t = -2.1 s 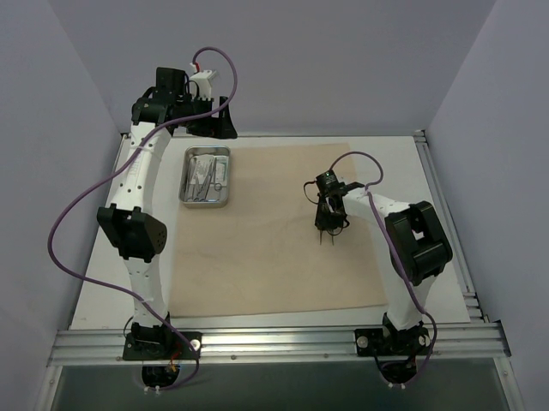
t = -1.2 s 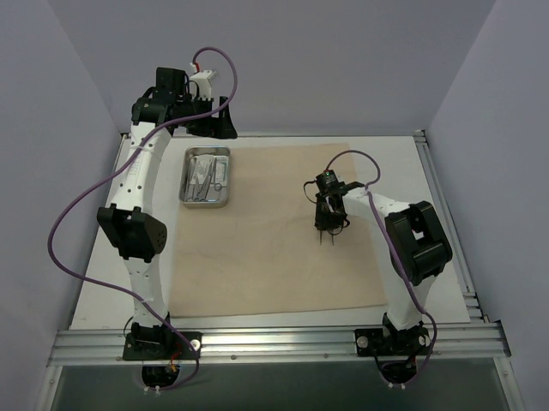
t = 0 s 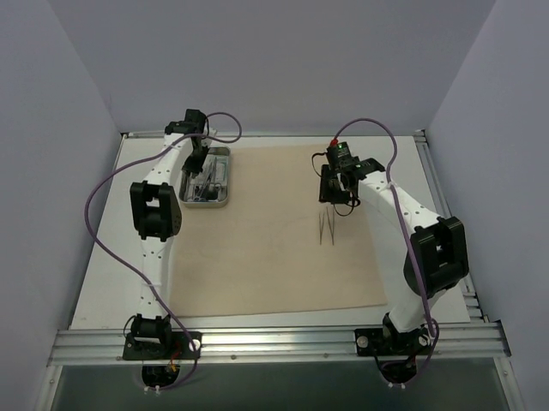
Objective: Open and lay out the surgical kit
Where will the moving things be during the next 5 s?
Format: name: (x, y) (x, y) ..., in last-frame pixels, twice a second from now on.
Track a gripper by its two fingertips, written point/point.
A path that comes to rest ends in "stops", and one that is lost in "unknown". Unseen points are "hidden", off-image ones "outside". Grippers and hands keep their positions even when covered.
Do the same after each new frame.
short metal tweezers: (192, 179) (192, 179) (192, 179) (192, 179) (192, 179) (192, 179) (192, 179) (192, 179) (191, 177) (190, 156) (205, 144)
robot's left gripper: (190, 176)/(194, 177) (191, 173)/(197, 175) (192, 175)/(197, 177) (190, 175)/(194, 176) (192, 178)/(195, 179) (189, 176)/(192, 178) (189, 177)/(192, 178) (192, 180)/(193, 181) (190, 178)/(190, 178) (192, 159)/(192, 159) (202, 134)/(202, 134)
robot's right gripper: (322, 201)/(332, 202) (321, 206)/(330, 206) (321, 207)/(331, 207) (321, 207)/(331, 207) (321, 207)/(331, 207) (322, 206)/(331, 206) (322, 206)/(331, 206) (322, 205)/(331, 206) (322, 205)/(331, 206) (322, 203)/(331, 203) (271, 151)/(290, 154)

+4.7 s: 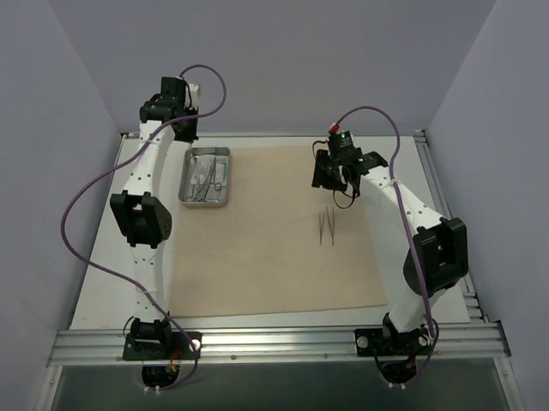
short metal tweezers: (190, 146) (218, 142) (231, 148) (237, 151) (247, 151) (253, 144) (252, 134) (249, 136) (247, 140) (246, 145) (244, 149)
robot's left gripper: (193, 141)/(193, 141) (219, 137)/(219, 137) (235, 146)/(235, 146) (241, 150)/(241, 150) (241, 155)/(242, 155) (227, 132)/(240, 135) (246, 136)/(254, 143) (250, 132)/(256, 136) (254, 130)/(257, 132) (254, 132)/(254, 132) (248, 137)/(248, 137)
robot's right gripper: (313, 186)/(326, 188) (233, 144)/(250, 146) (224, 161)/(236, 162) (232, 164)/(241, 165) (235, 167)/(238, 167) (255, 158)/(258, 157) (249, 153)/(251, 152) (246, 152)/(248, 150) (243, 153)/(245, 151) (247, 155)/(257, 151) (246, 146)/(259, 143)

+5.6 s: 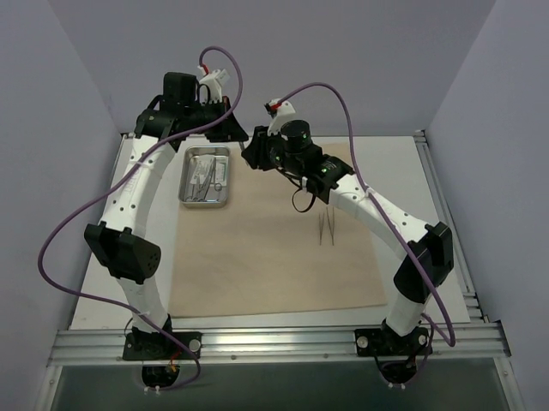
short metal tweezers: (243, 151) (243, 152) (244, 153) (273, 165) (325, 192) (342, 221) (342, 225) stops
robot's left gripper: (248, 137)/(248, 137) (249, 137)/(249, 137) (246, 139)/(253, 138) (236, 137)/(257, 136) (198, 129)/(224, 130) (195, 132)/(221, 133) (195, 132)/(221, 133) (195, 132)/(221, 133) (192, 136)/(219, 138) (193, 171)/(200, 172) (191, 181)/(198, 182)
robot's right gripper: (242, 153)/(251, 151) (243, 152)/(246, 151) (243, 152)/(246, 151) (255, 159)/(258, 159) (333, 207)/(336, 207) (341, 226)/(344, 226) (342, 231)/(344, 231) (340, 231)/(346, 230) (339, 213)/(350, 213) (340, 194)/(351, 195) (335, 203)/(345, 203)

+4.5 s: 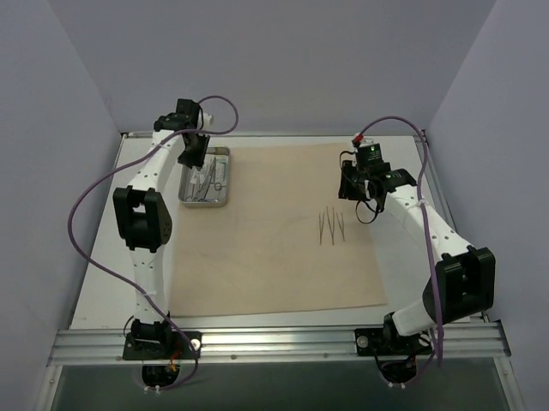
robot's left gripper: (193, 168)/(200, 169) (191, 181)/(198, 182) (195, 185)/(201, 187) (196, 185)/(200, 185) (195, 184)/(199, 185) (194, 187)/(200, 188) (194, 189)/(199, 190) (197, 188)/(198, 188) (195, 180)/(196, 180) (193, 170)/(193, 170) (192, 169)/(192, 169)
robot's right gripper: (340, 194)/(351, 195) (335, 203)/(345, 204) (333, 198)/(343, 199) (333, 198)/(343, 199) (333, 198)/(343, 199) (334, 199)/(344, 200) (334, 200)/(344, 200) (335, 199)/(345, 199) (337, 194)/(347, 195) stops

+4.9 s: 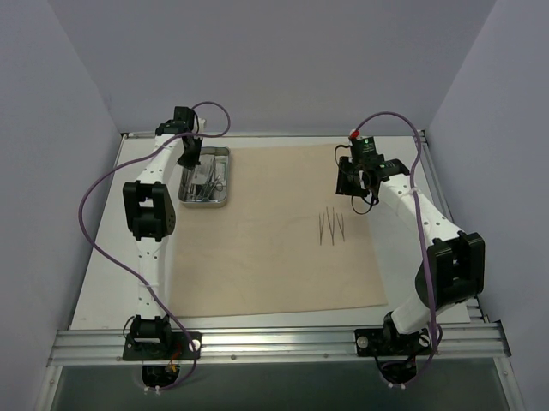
ring-handled metal scissors: (204, 183) (204, 183) (204, 183) (204, 183) (204, 183) (204, 183) (204, 183) (204, 183) (205, 178) (203, 170) (205, 146)
robot's left gripper: (192, 169)/(192, 169) (181, 166)/(189, 169) (191, 173)/(198, 178) (189, 172)/(195, 178) (188, 176)/(194, 182) (188, 177)/(192, 181) (188, 177)/(190, 178) (189, 174)/(190, 175) (192, 172)/(192, 172) (192, 168)/(192, 168) (200, 141)/(200, 141)
robot's right gripper: (338, 191)/(348, 192) (337, 193)/(348, 194) (335, 194)/(346, 195) (335, 194)/(346, 195) (336, 197)/(346, 198) (336, 196)/(346, 197) (337, 195)/(347, 197) (337, 196)/(348, 197) (337, 194)/(348, 196) (337, 194)/(348, 195) (329, 173)/(341, 175)

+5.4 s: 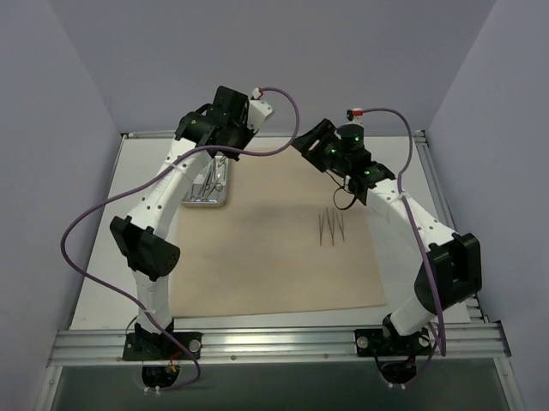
ring-handled metal scissors: (226, 152) (240, 158) (243, 159) (246, 159) (254, 157) (261, 143) (261, 146) (258, 152) (254, 158) (254, 184) (254, 210)
robot's left gripper: (236, 149)/(236, 149) (250, 157)/(250, 157) (252, 157)/(252, 157) (252, 157)/(253, 157) (239, 145)/(252, 156) (237, 159)/(251, 175) (248, 143)/(259, 156) (259, 147)/(264, 152) (259, 162)/(259, 162) (257, 195)/(257, 195) (258, 223)/(258, 223)
robot's right gripper: (291, 142)/(302, 153) (260, 142)/(266, 152) (252, 148)/(256, 158) (251, 147)/(252, 150) (259, 143)/(261, 145) (256, 130)/(258, 130) (255, 133)/(257, 133) (253, 133)/(255, 132) (255, 139)/(263, 139) (305, 163)/(320, 168) (325, 182)/(340, 187)

